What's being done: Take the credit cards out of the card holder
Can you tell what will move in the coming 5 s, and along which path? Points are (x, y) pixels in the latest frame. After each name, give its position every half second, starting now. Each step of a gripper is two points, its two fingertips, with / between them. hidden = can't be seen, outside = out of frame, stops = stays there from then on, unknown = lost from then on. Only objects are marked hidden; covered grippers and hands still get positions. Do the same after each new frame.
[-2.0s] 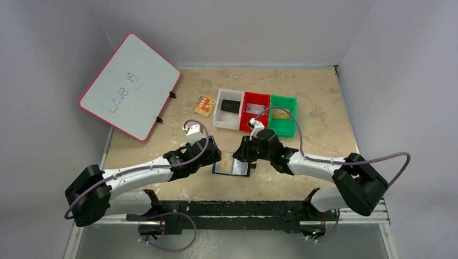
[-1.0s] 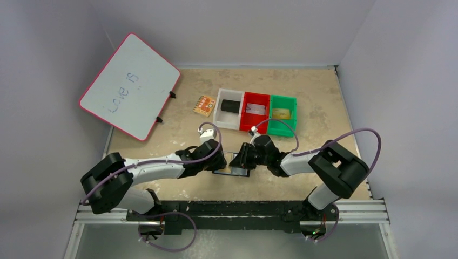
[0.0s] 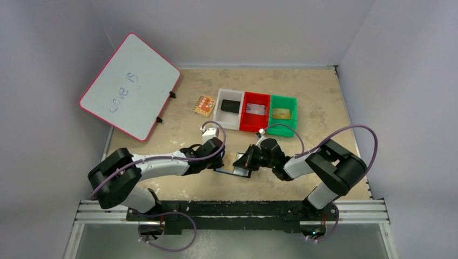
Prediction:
gold credit card: (228, 162) (231, 163) (233, 163) (235, 162) (239, 160) stops
robot's left gripper: (220, 161)/(222, 161) (221, 161)/(223, 161) (219, 161)/(221, 161) (224, 154)/(229, 153) (232, 159)/(235, 159) (231, 159)/(234, 159) (228, 159)/(232, 159) (229, 159)/(232, 159) stops
robot's right gripper: (233, 164)/(233, 164) (235, 165)/(235, 165) (237, 165)/(237, 165) (240, 161)/(240, 161) (240, 160)/(240, 160) (238, 158)/(239, 159) (243, 159)/(243, 159) stops

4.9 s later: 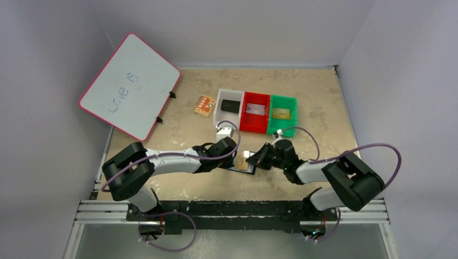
gold credit card: (242, 160) (242, 160) (249, 159) (268, 136) (276, 122) hidden hidden hidden hidden hidden hidden
robot's left gripper: (231, 161)/(233, 161) (231, 161)/(233, 161) (230, 161)/(232, 161) (230, 162)/(233, 162) (226, 157)/(232, 158) (214, 149)/(225, 148) (199, 143)/(212, 141) (193, 141)/(207, 139) stops
robot's right gripper: (246, 159)/(247, 160) (244, 158)/(244, 158) (251, 157)/(251, 157) (269, 135)/(269, 135) (276, 118)/(276, 118) (289, 117)/(289, 117) (284, 109)/(284, 109) (281, 109)/(281, 109) stops

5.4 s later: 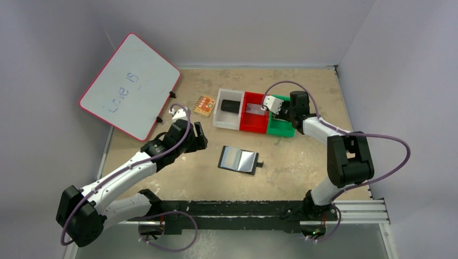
robot's left gripper: (192, 143)/(207, 140) (192, 144)/(206, 141) (188, 145)/(203, 142) (189, 142)/(204, 139) (190, 141)/(205, 137) (185, 139)/(200, 134) (184, 139)/(199, 133) (184, 139)/(198, 133) (195, 141)/(208, 136) (220, 148)/(232, 144) (225, 150)/(237, 145)
robot's right gripper: (285, 111)/(286, 108) (284, 104)/(284, 104) (279, 121)/(279, 121) (278, 115)/(278, 115) (277, 110)/(279, 111) (241, 147)/(245, 147) (229, 158)/(240, 160) (229, 159)/(236, 159) (230, 159)/(231, 160) stops

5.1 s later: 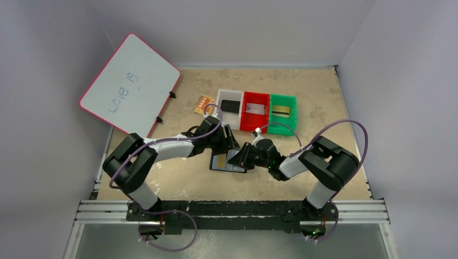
robot's left gripper: (229, 151)/(239, 147) (233, 152)/(241, 149) (240, 156)/(247, 154) (237, 150)/(244, 148) (211, 139)/(219, 136) (215, 150)/(222, 149) (216, 154)/(224, 154) (217, 160)/(224, 160) (218, 161)/(221, 161) (218, 160)/(219, 160) (216, 160)/(217, 160)
robot's right gripper: (228, 161)/(231, 162) (232, 159)/(237, 161) (251, 158)/(254, 159) (247, 159)/(249, 159) (235, 155)/(237, 156) (228, 156)/(230, 156) (228, 157)/(230, 158) (228, 159)/(229, 159) (229, 159)/(229, 159) (230, 159)/(230, 159) (233, 161)/(233, 161)

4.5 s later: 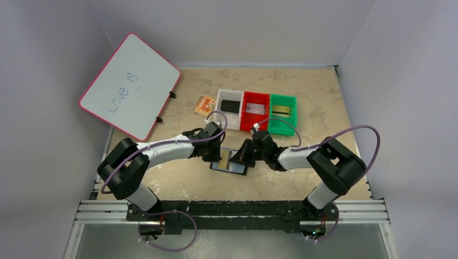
gold card with black stripe: (225, 160) (227, 161) (228, 161) (230, 161) (233, 158) (233, 159) (232, 158) (231, 158) (231, 157) (232, 157) (234, 157)
robot's left gripper: (218, 160)/(219, 160) (215, 160)/(217, 160) (220, 153)/(227, 152) (223, 158)/(227, 157) (220, 155)/(224, 155) (221, 156)/(225, 156) stops

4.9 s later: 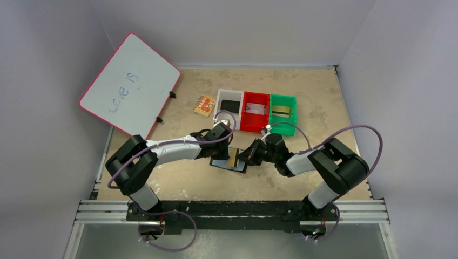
gold card with black stripe: (233, 157) (242, 152) (249, 145) hidden hidden hidden hidden hidden hidden hidden hidden
robot's left gripper: (226, 158)/(228, 158) (220, 157)/(224, 157) (216, 149)/(223, 149) (200, 141)/(217, 138) (190, 140)/(208, 136) (187, 138)/(206, 133) (185, 139)/(205, 134) (184, 139)/(203, 134) (182, 139)/(202, 135) stops
robot's right gripper: (236, 156)/(236, 156) (245, 152)/(245, 152) (252, 145)/(252, 145) (261, 118)/(261, 118) (288, 107)/(288, 107) (285, 106)/(285, 106) (281, 105)/(281, 105) stops

